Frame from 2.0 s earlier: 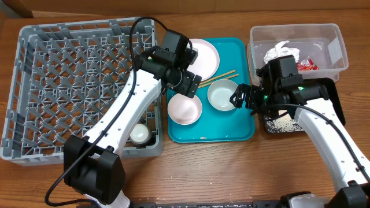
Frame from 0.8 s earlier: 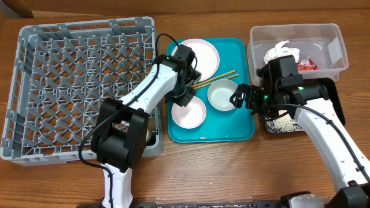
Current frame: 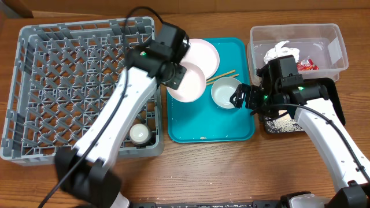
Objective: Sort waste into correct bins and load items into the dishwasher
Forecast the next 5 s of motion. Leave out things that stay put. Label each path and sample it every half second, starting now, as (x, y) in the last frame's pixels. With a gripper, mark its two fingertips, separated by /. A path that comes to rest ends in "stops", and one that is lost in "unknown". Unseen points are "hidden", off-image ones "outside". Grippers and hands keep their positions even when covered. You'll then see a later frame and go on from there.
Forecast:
pink bowl: (186, 83) (145, 61) (117, 51) hidden (94, 38) (103, 32) (112, 34) (116, 34) (119, 33) (121, 33) (131, 42)
robot's left gripper: (167, 72)/(167, 72) (124, 57)/(124, 57) (90, 52)/(90, 52) (85, 50)/(85, 50) (84, 46)/(84, 46) (95, 38)/(95, 38) (105, 39)/(105, 39) (114, 40)/(114, 40) (114, 39)/(114, 39) (114, 37)/(114, 37) (125, 45)/(126, 45)

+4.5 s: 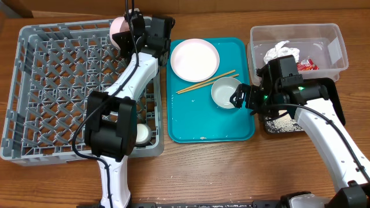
pink bowl: (121, 33) (131, 42) (141, 51) (144, 54) stops
white bowl: (227, 92) (227, 92) (227, 92) (227, 92) (227, 92) (226, 91) (225, 88) (187, 78) (106, 76) (108, 69) (119, 71)
robot's left gripper: (114, 37)/(114, 37) (125, 45)/(126, 45) (133, 51)/(151, 55) (163, 58)/(185, 63) (193, 70)/(212, 72) (205, 87)/(215, 87) (209, 89)/(209, 89) (164, 71)/(164, 71) (95, 83)/(96, 83) (100, 75)/(100, 75) (108, 72)/(108, 72)

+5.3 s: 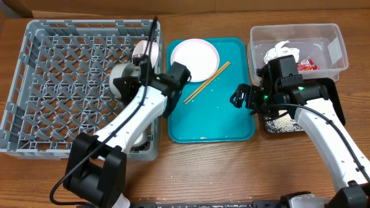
white bowl: (123, 80) (122, 79) (124, 80) (133, 83) (140, 91) (141, 95) (141, 95) (141, 95) hidden (141, 95) hidden
wooden chopstick: (206, 82) (206, 82) (206, 82) (206, 82) (206, 82) hidden (206, 82) (206, 82) (206, 82) (206, 82) (209, 94)
wooden chopstick: (208, 83) (208, 83) (208, 83) (208, 83) (208, 83) hidden (208, 83) (208, 83) (208, 83) (208, 83) (211, 99)
robot's left gripper: (114, 82)/(114, 82) (114, 82)/(114, 82) (116, 83)/(116, 83) (124, 82)/(131, 83) (141, 93)/(155, 97) (172, 74)/(194, 79) (185, 73)/(201, 84) (189, 74)/(203, 83) (177, 69)/(184, 66) (179, 75)/(185, 72) (182, 78)/(182, 78)

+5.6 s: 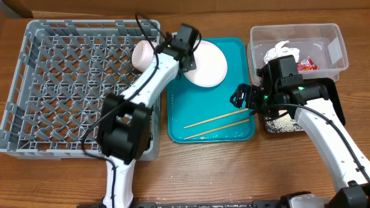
pink plate: (204, 64) (134, 15) (106, 10) (101, 20) (107, 33) (111, 41) (112, 43) hidden (112, 43) stops
robot's left gripper: (180, 62)/(180, 62) (120, 18)/(120, 18) (80, 18)/(80, 18) (89, 22)/(90, 22) (94, 28)/(98, 30) (83, 28)/(109, 35) (89, 38)/(124, 39) (125, 62)/(157, 62) (135, 75)/(167, 77) (132, 87)/(167, 92) (136, 105)/(168, 105)

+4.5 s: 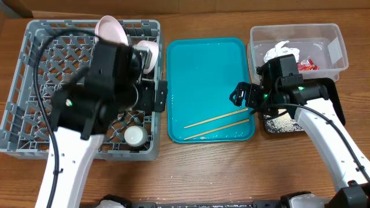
wooden chopstick: (216, 118) (216, 118) (216, 118) (216, 118) (216, 118) (216, 118) (216, 118) (216, 120) (211, 110) (199, 81) (152, 79)
robot's left gripper: (132, 87)/(167, 92) (136, 105)/(168, 105) (143, 104)/(175, 104) (152, 103)/(181, 103) (181, 90)/(209, 98) (206, 94)/(220, 110) (207, 106)/(215, 121) (205, 113)/(211, 125) (206, 125)/(206, 125) (198, 85)/(198, 85) (122, 72)/(122, 72)
robot's right gripper: (231, 98)/(255, 105) (231, 97)/(255, 106) (217, 103)/(239, 115) (219, 100)/(240, 114) (254, 76)/(278, 96) (279, 81)/(302, 103) stops

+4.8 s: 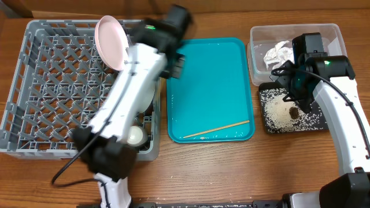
wooden chopstick: (161, 72) (142, 87) (123, 102) (114, 109) (114, 109) (114, 109) (114, 109) (114, 109) hidden (114, 109) (114, 109)
wooden chopstick: (216, 129) (216, 129) (216, 129) (216, 129) (216, 129) hidden (216, 129) hidden (150, 75) (122, 93) (117, 107)
robot's left gripper: (162, 72)/(162, 72) (107, 95)/(107, 95) (114, 111)/(117, 111) (115, 87)/(130, 87) (190, 98)/(200, 109) (216, 121)/(221, 137) (213, 128)/(214, 130) (209, 121)/(210, 121) (171, 80)/(171, 80) (113, 92)/(113, 92) (113, 103)/(114, 103)

